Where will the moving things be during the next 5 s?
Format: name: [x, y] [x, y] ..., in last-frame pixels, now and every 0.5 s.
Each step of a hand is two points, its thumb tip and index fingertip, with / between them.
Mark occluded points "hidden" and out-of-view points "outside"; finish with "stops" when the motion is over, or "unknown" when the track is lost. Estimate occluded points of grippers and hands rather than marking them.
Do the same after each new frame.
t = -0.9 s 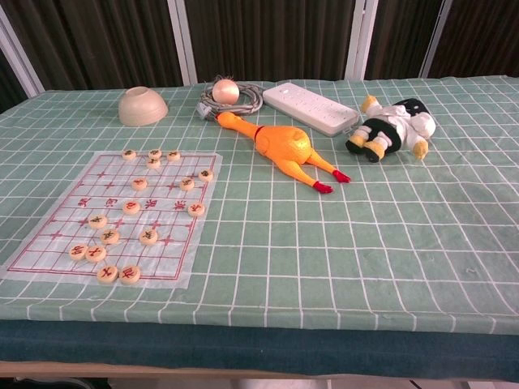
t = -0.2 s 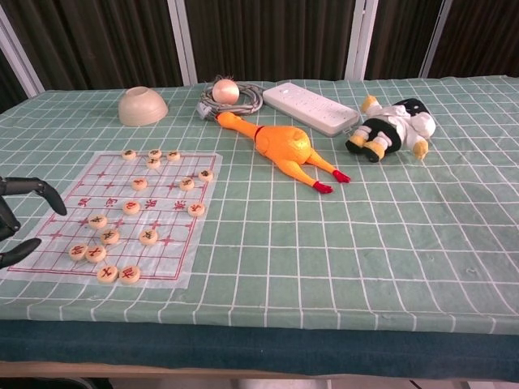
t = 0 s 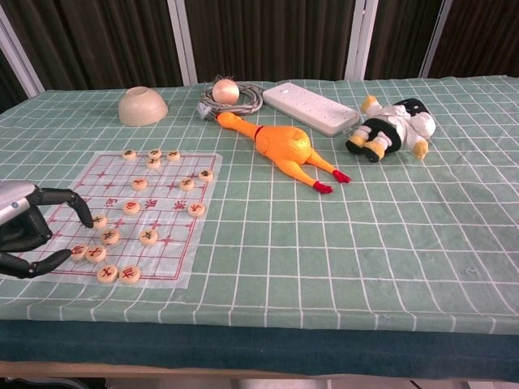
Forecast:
round wooden chess piece with red character: [130, 275] [130, 275] [130, 275] [130, 275] [129, 274] [127, 262] [115, 220] [109, 224] [107, 227] stops
left robot hand: [70, 252]/[90, 225] [102, 281]/[123, 253] [112, 289]/[133, 259] [119, 292]/[137, 266] [123, 286]/[135, 265] [121, 273]/[133, 251] [111, 231]/[120, 211] [105, 233]/[114, 215] [103, 237]/[111, 218] [65, 208]/[85, 166] [43, 191]/[69, 135]

